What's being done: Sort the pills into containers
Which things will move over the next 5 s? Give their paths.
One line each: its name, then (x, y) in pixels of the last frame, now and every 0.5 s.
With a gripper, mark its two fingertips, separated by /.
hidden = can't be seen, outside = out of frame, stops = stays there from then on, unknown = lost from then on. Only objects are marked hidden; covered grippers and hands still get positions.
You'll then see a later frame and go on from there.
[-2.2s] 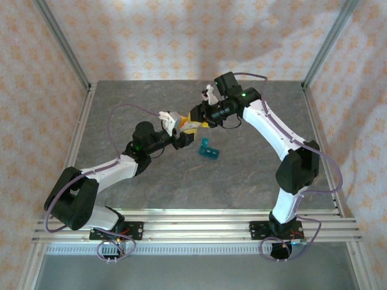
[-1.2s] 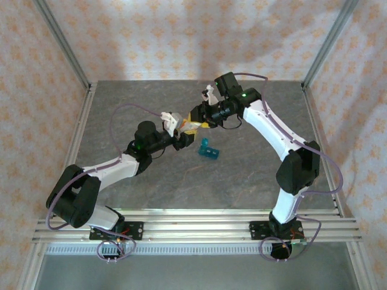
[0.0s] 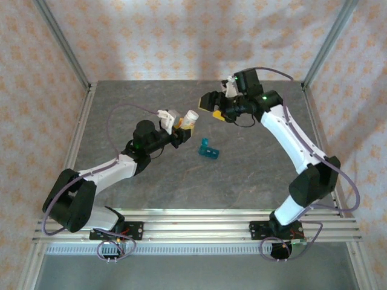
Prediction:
robot's right gripper: (199, 107)/(212, 115) (206, 103)/(218, 114) (191, 105)/(203, 115) (187, 110)/(197, 117) (188, 111)/(194, 114) (186, 110)/(197, 113) (191, 103)/(203, 112) (185, 110)/(196, 118) (188, 113)/(194, 117) (190, 113)/(194, 115) (194, 105)/(204, 110)

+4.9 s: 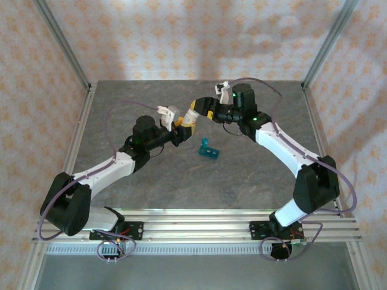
white bottle cap: (193, 113) (193, 116) (195, 116) (195, 116) (197, 115) (195, 115) (195, 116) (196, 116) (199, 114) (205, 110) (217, 114)
robot's right gripper: (192, 106)/(201, 111) (198, 101)/(209, 110) (189, 110)/(198, 118) (192, 112)/(197, 116) (193, 109)/(202, 113) (201, 102)/(212, 112) (191, 109)/(202, 117) (192, 111)/(200, 118) (194, 114)/(199, 117) (206, 105)/(210, 107) (215, 109)/(220, 111)

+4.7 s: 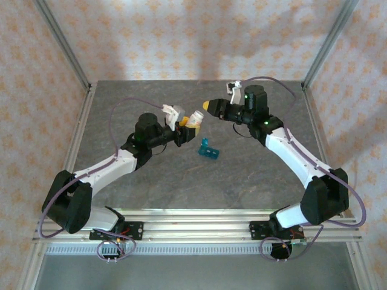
white pill bottle: (193, 121) (189, 122) (184, 123) (184, 123) (184, 123) (183, 131) (182, 138) (182, 141) (182, 143) (183, 142) (184, 146)
white bottle cap: (207, 108) (224, 118) (240, 137) (241, 142) (242, 147) (242, 147) (242, 147) hidden hidden hidden hidden
robot's left gripper: (193, 121)/(198, 126) (188, 122)/(194, 127) (183, 123)/(190, 128) (183, 124)/(190, 128) (183, 124)/(190, 128) (181, 132)/(188, 136) (180, 138)/(187, 142) (180, 143)/(186, 146) (180, 144)/(186, 147) (180, 143)/(187, 146) (182, 148)/(188, 152)
robot's right gripper: (206, 105)/(210, 106) (225, 116)/(230, 119) (242, 133)/(249, 135) (243, 143)/(250, 146) (236, 139)/(249, 146) (225, 139)/(232, 142) (218, 145)/(221, 146) (215, 148)/(217, 149) (215, 151)/(218, 152) (215, 144)/(227, 148) (215, 144)/(228, 149)

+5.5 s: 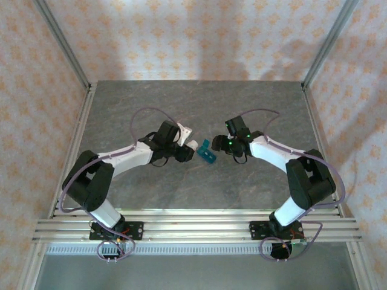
robot's right gripper: (215, 146)/(229, 149) (215, 148)/(229, 152) (216, 150)/(229, 154) (214, 153)/(228, 156) (214, 156)/(227, 158) stops

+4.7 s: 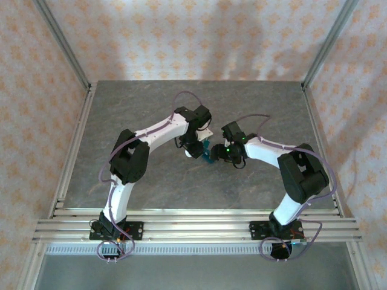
white pill bottle: (194, 150) (195, 149) (196, 149) (196, 148) (196, 148) (196, 149) (195, 149) (195, 149) (194, 149) (194, 143) (194, 132)
robot's left gripper: (191, 150)/(196, 155) (191, 149)/(197, 155) (191, 148)/(197, 155) (192, 148)/(197, 154) (192, 148)/(197, 154) (192, 148)/(197, 154) (191, 148)/(196, 155) (191, 150)/(196, 156) (190, 151)/(196, 156) (190, 146)/(196, 151) (192, 131)/(199, 136)
robot's right gripper: (214, 157)/(228, 159) (214, 157)/(228, 159) (214, 157)/(228, 159) (214, 157)/(227, 159) (214, 157)/(227, 159) (214, 157)/(227, 159) (214, 157)/(227, 159) (214, 157)/(227, 159) (214, 156)/(227, 158) (214, 154)/(228, 156) (225, 139)/(240, 142)

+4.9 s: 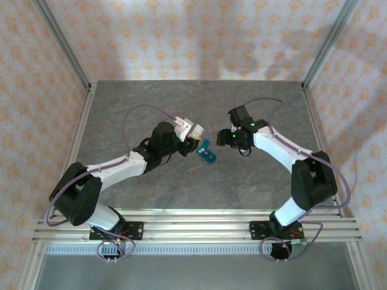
white pill bottle: (194, 135) (195, 121) (195, 122) (195, 122) (195, 123) (195, 123) (195, 124) (199, 126) (202, 129) (204, 131) (205, 132)
white bottle cap: (242, 147) (242, 147) (242, 147) (242, 147) (242, 147) (242, 147) (242, 147) (235, 132) (227, 118) (220, 112) (217, 119)
robot's left gripper: (192, 133)/(199, 138) (194, 120)/(201, 125) (193, 119)/(200, 125) (195, 120)/(201, 127) (195, 121)/(201, 128) (195, 121)/(201, 128) (195, 121)/(201, 128) (197, 124)/(203, 131) (202, 126)/(208, 133) (203, 128)/(209, 135) (204, 129)/(209, 136)
robot's right gripper: (221, 142)/(235, 144) (238, 137)/(253, 141) (239, 138)/(254, 141) (238, 144)/(252, 147) (239, 147)/(250, 149) (239, 145)/(249, 147) (240, 146)/(247, 147) (235, 129)/(241, 130) (222, 104)/(229, 106) (217, 111)/(223, 112) (214, 118)/(219, 118)

